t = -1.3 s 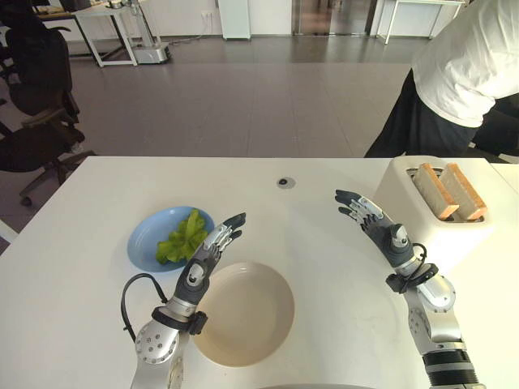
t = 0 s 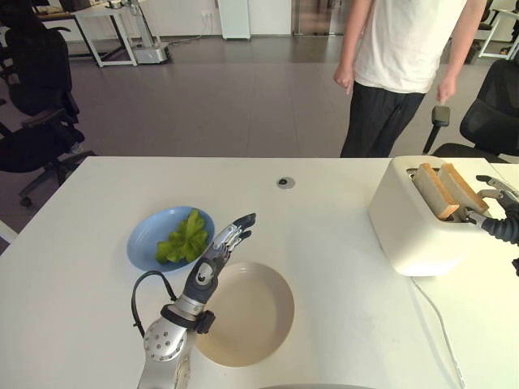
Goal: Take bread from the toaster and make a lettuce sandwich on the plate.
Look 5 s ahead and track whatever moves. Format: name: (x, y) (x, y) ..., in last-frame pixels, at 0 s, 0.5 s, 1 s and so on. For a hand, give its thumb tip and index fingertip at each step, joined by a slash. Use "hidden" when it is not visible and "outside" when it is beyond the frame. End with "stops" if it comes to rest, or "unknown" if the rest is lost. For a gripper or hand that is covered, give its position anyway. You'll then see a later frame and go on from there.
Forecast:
white bread slice: (461, 195) (489, 139) (277, 235) (266, 264) (255, 292) (248, 310) stops
green lettuce leaf: (183, 238) (183, 238) (185, 237) (185, 237) (185, 237) (184, 239) (181, 242) (172, 220) (224, 277) (244, 310) (244, 318)
left robot hand: (205, 270)/(255, 214) (187, 263)/(238, 204) (150, 254)/(176, 196) (162, 253)/(173, 207) (174, 252)/(170, 219) (178, 253)/(168, 226) (172, 256)/(170, 225) (161, 232)/(157, 191) (212, 288)/(217, 246) (233, 312)/(237, 269) (228, 301)/(247, 244)
right robot hand: (466, 212)/(478, 194) outside (302, 211)/(284, 194) (292, 231)/(272, 212) (281, 251)/(260, 229) (275, 263)/(253, 238) (277, 259)/(255, 234) (280, 256)/(257, 230) (287, 252)/(266, 227) (290, 252)/(269, 226) (353, 221)/(343, 172)
human hand on the left: (349, 88)/(347, 93) (345, 97)/(342, 104) (359, 51)/(352, 54) (370, 69)/(363, 72) (381, 87)/(375, 90) (381, 95)/(375, 98) (367, 92)/(362, 94) (360, 91)/(355, 93) (357, 92)/(352, 95) (357, 95)/(352, 98) (358, 96)/(354, 99)
human hand on the right: (439, 98)/(442, 105) (447, 96)/(447, 102) (490, 86)/(491, 92) (481, 88)/(483, 94) (473, 91)/(474, 96) (471, 98)/(471, 103) (470, 108)/(470, 113) (457, 105)/(457, 109) (456, 103)/(456, 108) (457, 103)/(457, 107) (451, 103)/(451, 108)

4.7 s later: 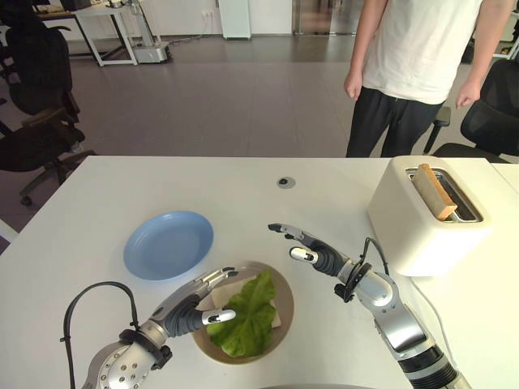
white bread slice: (246, 310) (246, 310) (246, 310) (246, 310) (246, 310) (246, 310) (244, 310) (243, 310) (253, 294) (266, 274) (279, 254)
white bread slice: (434, 195) (434, 195) (434, 194) (441, 187) (359, 172) (247, 312) (246, 309) (245, 307) (257, 291) (273, 272) (288, 253)
green lettuce leaf: (244, 318) (244, 318) (244, 318) (244, 318) (244, 318) (243, 319) (243, 320) (242, 322) (253, 306) (268, 285) (283, 265)
beige plate: (242, 313) (242, 313) (242, 313) (242, 313) (242, 313) (242, 313) (241, 313) (240, 313) (251, 298) (267, 279) (282, 260)
left robot hand: (234, 314)/(234, 269) (223, 292)/(255, 227) (224, 294)/(263, 228) (227, 295)/(267, 229) (191, 306)/(227, 221) (215, 381)/(242, 284) (228, 383)/(250, 298) (241, 385)/(259, 313) (248, 361)/(259, 309) (252, 331)/(257, 299) (257, 301)/(255, 290)
right robot hand: (290, 253)/(268, 227) (394, 199)/(393, 136) (419, 206)/(428, 171) (450, 195)/(461, 176) (394, 169)/(410, 161) (261, 287)/(245, 268) (268, 267)/(253, 253) (276, 246)/(260, 238) (286, 263)/(274, 252) (296, 289)/(290, 274) (307, 314)/(305, 295)
human hand on the left: (358, 96)/(354, 99) (358, 96)/(354, 99) (360, 97)/(356, 99) (362, 94)/(358, 96) (365, 96)/(361, 98) (366, 97)/(362, 100) (365, 98)/(361, 100) (364, 99)/(359, 101) (364, 100)/(360, 103) stops
human hand on the right: (458, 103)/(458, 108) (446, 103)/(446, 108) (458, 82)/(457, 89) (471, 52)/(468, 59) (471, 60)/(465, 70) (470, 63)/(465, 73) (469, 64)/(464, 74) (468, 65)/(463, 74) (468, 67)/(463, 76) stops

